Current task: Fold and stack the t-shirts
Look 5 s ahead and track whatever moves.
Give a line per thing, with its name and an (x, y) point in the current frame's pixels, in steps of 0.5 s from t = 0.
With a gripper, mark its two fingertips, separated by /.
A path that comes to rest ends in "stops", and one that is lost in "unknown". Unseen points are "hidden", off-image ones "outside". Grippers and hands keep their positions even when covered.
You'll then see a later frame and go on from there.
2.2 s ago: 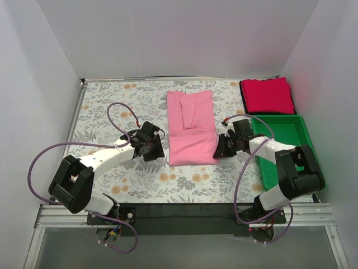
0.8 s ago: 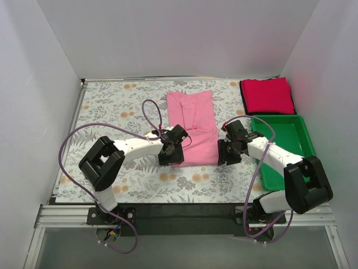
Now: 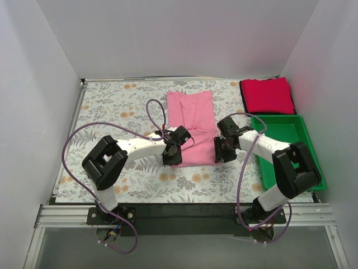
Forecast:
pink t-shirt: (192, 128) (192, 128) (191, 140) (190, 152) (189, 144) (189, 140) stops
robot's left gripper: (171, 165)/(178, 164) (175, 165)/(177, 164) (170, 185)/(172, 185) (167, 184)/(169, 184) (163, 143)/(165, 143) (164, 132)/(166, 131) (163, 133)/(165, 133) (163, 133)/(166, 132) (151, 129)/(166, 126) (167, 135)/(171, 135) (169, 121)/(179, 121)
robot's right gripper: (216, 162)/(224, 161) (217, 163)/(219, 163) (221, 182)/(221, 182) (220, 176)/(221, 176) (213, 137)/(214, 137) (213, 126)/(213, 126) (210, 129)/(210, 128) (209, 131)/(210, 131) (212, 126)/(217, 125) (201, 133)/(204, 132) (203, 124)/(206, 124)

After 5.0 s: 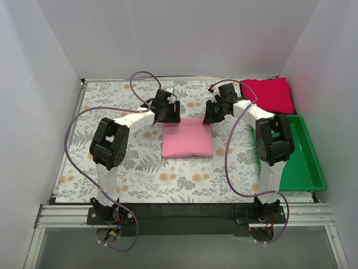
robot's left gripper: (169, 120)/(180, 120) (168, 117)/(175, 115) (165, 120)/(172, 118) (163, 112)/(171, 109) (168, 124)/(172, 122) (165, 126)/(173, 123) (168, 155)/(173, 153) (165, 153)/(170, 151) (165, 154)/(168, 153) (155, 147)/(168, 145) (177, 137)/(193, 144)
robot's right gripper: (203, 123)/(206, 123) (195, 116)/(198, 116) (203, 121)/(206, 122) (202, 126)/(204, 126) (201, 139)/(203, 140) (193, 142)/(196, 142) (186, 151)/(189, 151) (188, 147)/(191, 147) (202, 150)/(204, 151) (214, 140)/(219, 139) (228, 125)/(247, 125)

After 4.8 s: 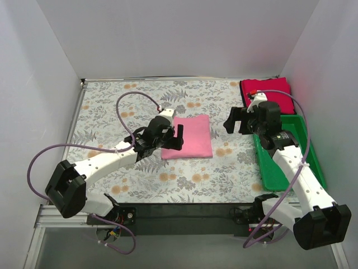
pink t-shirt: (186, 137) (186, 137) (186, 137) (185, 136) (185, 136) (185, 136) (184, 136) (195, 119) (233, 100) (249, 94) (258, 91)
robot's left gripper: (167, 138)/(183, 142) (198, 142)/(208, 150) (206, 151)/(212, 158) (205, 152)/(206, 153) (203, 144)/(204, 146) (203, 145)/(205, 146) (202, 144)/(206, 146) (169, 130)/(185, 132) (146, 155)/(163, 153) (147, 161)/(164, 159) (147, 163)/(163, 160)
robot's right gripper: (225, 124)/(243, 123) (235, 136)/(253, 140) (236, 141)/(253, 146) (224, 141)/(239, 147) (212, 133)/(223, 142) (200, 133)/(208, 142) (196, 139)/(198, 141) (205, 122)/(206, 122) (243, 92)/(244, 92) (260, 86)/(261, 86) (274, 85)/(275, 84)

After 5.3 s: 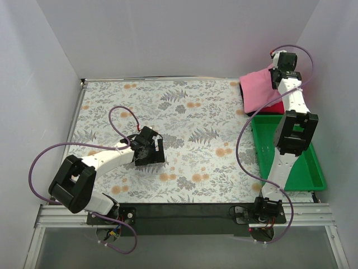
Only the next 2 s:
robot's left gripper: (147, 164)/(163, 161) (146, 164)/(162, 162) (144, 160)/(161, 157) (123, 140)/(144, 133) (94, 141)/(112, 131)
robot's right gripper: (280, 86)/(281, 86) (282, 95)/(285, 94) (282, 89)/(296, 85) (292, 68)/(322, 72) (284, 114)/(314, 120)

